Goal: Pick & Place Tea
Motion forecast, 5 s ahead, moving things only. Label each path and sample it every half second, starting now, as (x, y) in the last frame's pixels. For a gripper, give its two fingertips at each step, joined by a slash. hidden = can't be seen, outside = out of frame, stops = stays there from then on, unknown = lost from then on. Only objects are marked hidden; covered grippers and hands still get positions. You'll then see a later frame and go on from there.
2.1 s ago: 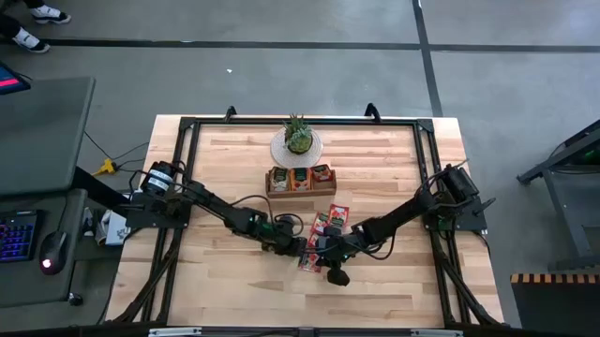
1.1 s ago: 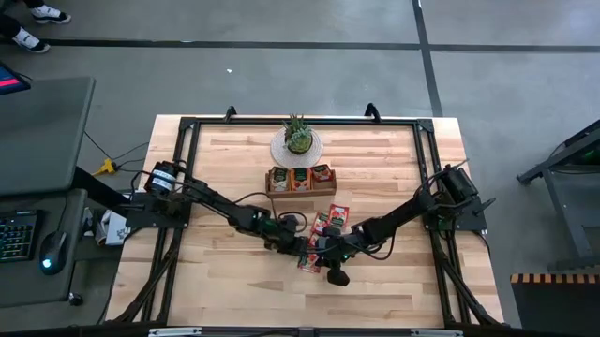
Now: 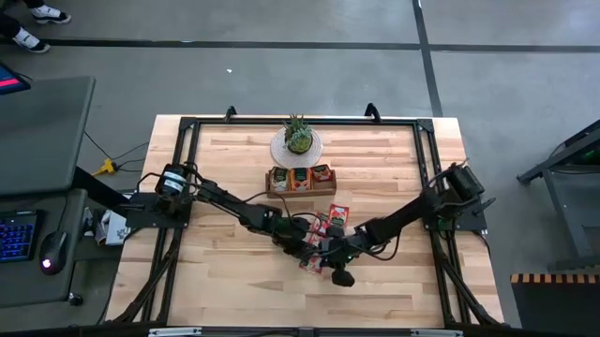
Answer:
red tea bag: (312, 261) (318, 244) (323, 225) (326, 215) (326, 213) (326, 213) (326, 212) (327, 211) (327, 207) (333, 197) (335, 181)
robot's left gripper: (308, 258)/(308, 258) (306, 252)/(306, 252) (310, 221)/(310, 221) (318, 201)/(318, 201) (320, 201)/(320, 201) (325, 198)/(325, 198) (324, 199)/(324, 199) (324, 199)/(324, 199) (319, 191)/(321, 201) (294, 161)/(301, 176) (280, 151)/(290, 164)
robot's right gripper: (320, 268)/(320, 268) (325, 254)/(325, 254) (334, 225)/(334, 224) (337, 221)/(336, 213) (330, 208)/(329, 198) (326, 206)/(326, 196) (325, 203)/(325, 198) (325, 200)/(325, 199) (326, 196)/(326, 196) (332, 190)/(332, 190) (339, 175)/(339, 175)

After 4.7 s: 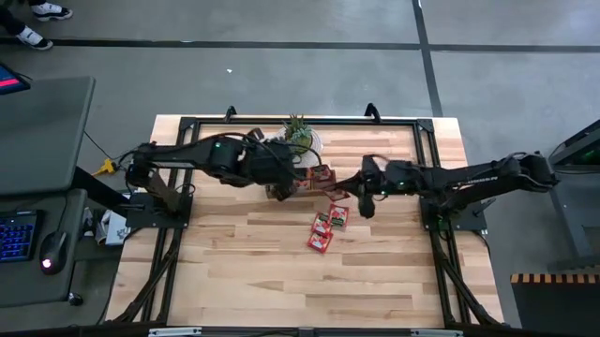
red tea bag: (336, 192) (334, 174) (323, 173) stops
robot's left gripper: (282, 152)/(291, 166) (281, 157)/(291, 170) (293, 164)/(304, 176) (295, 165)/(306, 178) (295, 165)/(306, 177) (295, 165)/(306, 177) (295, 165)/(306, 178) (295, 165)/(306, 178) (295, 165)/(306, 178) (292, 169)/(303, 181) (304, 192)/(314, 203)
robot's right gripper: (336, 185)/(336, 185) (337, 167)/(337, 167) (323, 164)/(323, 164) (323, 162)/(323, 162) (324, 161)/(324, 161) (321, 162)/(321, 162) (320, 166)/(320, 166) (320, 169)/(320, 169) (320, 169)/(322, 164) (328, 166)/(329, 159) (349, 195)/(349, 188)

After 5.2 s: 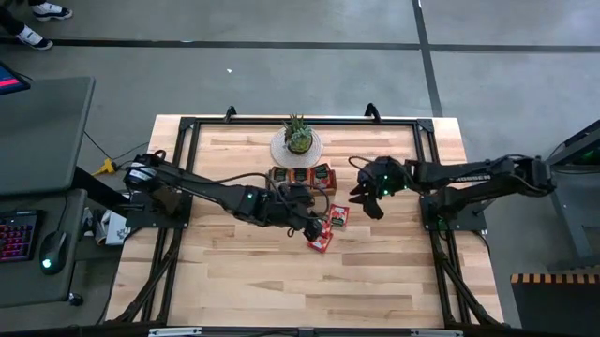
robot's left gripper: (314, 202)/(323, 212) (320, 218)/(329, 224) (323, 221)/(332, 226) (330, 217)/(339, 219) (326, 219)/(336, 222) (327, 217)/(337, 219) (327, 222)/(336, 224) (329, 222)/(338, 223) (329, 222)/(338, 224) (331, 224)/(332, 224) (331, 222)/(331, 222)
robot's right gripper: (348, 201)/(349, 195) (349, 205)/(349, 205) (341, 217)/(341, 217) (340, 218)/(340, 218) (345, 219)/(345, 219) (344, 220)/(344, 220) (341, 221)/(341, 221) (340, 221)/(340, 221) (332, 227)/(332, 227) stops

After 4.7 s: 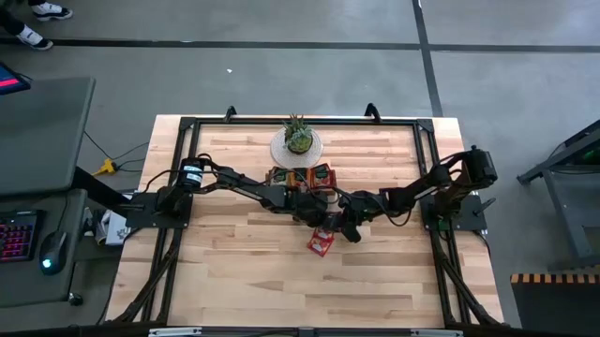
red tea bag: hidden (333, 225) (330, 220) (327, 213) (326, 209) (327, 209) (328, 208) (330, 206) (335, 198) (352, 161) (390, 137)
robot's left gripper: (331, 224)/(331, 224) (332, 226)/(332, 226) (337, 224)/(337, 224) (320, 209)/(320, 209) (315, 210)/(315, 210) (319, 209)/(319, 209) (321, 209)/(321, 209) (320, 210)/(320, 210) (311, 192)/(312, 196) (334, 167)/(337, 172) (374, 137)/(377, 141)
robot's right gripper: (332, 228)/(332, 228) (336, 223)/(336, 223) (347, 217)/(347, 217) (351, 214)/(351, 214) (342, 207)/(341, 201) (332, 211)/(330, 204) (325, 210)/(324, 204) (325, 208)/(325, 208) (333, 196)/(333, 196) (359, 158)/(359, 158) (404, 134)/(404, 134)

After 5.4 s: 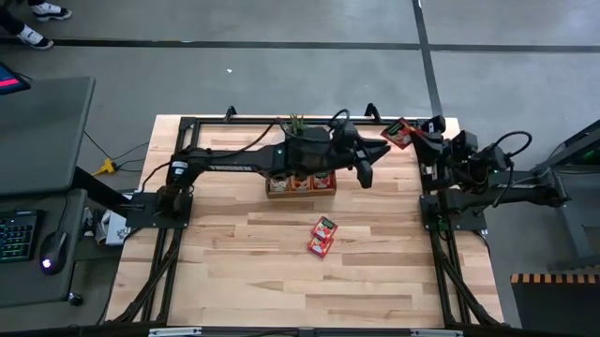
red tea bag: (399, 133) (397, 135) (396, 136) (396, 137) (384, 145) (370, 155) (356, 165) (348, 173) (342, 178) (338, 179) (329, 182)
robot's left gripper: (388, 141)/(391, 145) (390, 142)/(394, 149) (388, 134)/(396, 147) (390, 132)/(393, 136) (391, 136)/(391, 136) (375, 149)/(375, 149) (353, 164)/(353, 164) (342, 174)/(342, 174) (340, 177)/(340, 177) (340, 174)/(340, 174) (339, 171)/(339, 171)
robot's right gripper: (411, 133)/(411, 132) (409, 134)/(409, 134) (407, 136)/(407, 135) (406, 137)/(406, 137) (405, 141)/(404, 136) (398, 152)/(397, 145) (378, 161)/(378, 153) (358, 179)/(356, 171) (348, 180)/(346, 173) (348, 177)/(346, 170) (346, 171)/(346, 171)

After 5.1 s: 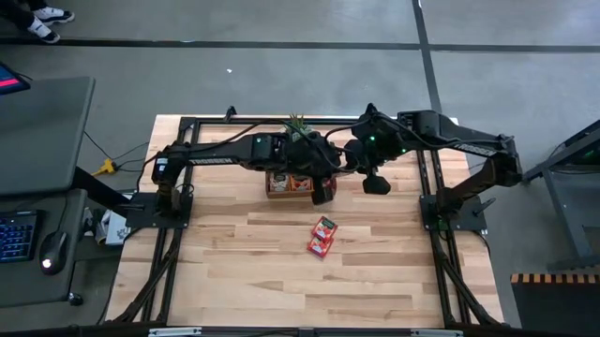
robot's left gripper: (338, 171)/(338, 171) (335, 166)/(337, 176) (296, 142)/(303, 156) (266, 148)/(274, 159) (257, 155)/(264, 164) (257, 155)/(264, 165) (258, 156)/(265, 166) (258, 157)/(265, 166) (259, 160)/(266, 169) (279, 182)/(284, 190) (300, 214)/(304, 220)
robot's right gripper: (346, 170)/(346, 170) (346, 169)/(346, 169) (348, 167)/(348, 167) (335, 175)/(335, 175) (323, 174)/(323, 174) (323, 174)/(323, 174) (325, 176)/(325, 176) (324, 178)/(324, 175) (320, 171)/(321, 165) (331, 171)/(332, 165) (334, 203)/(336, 197)

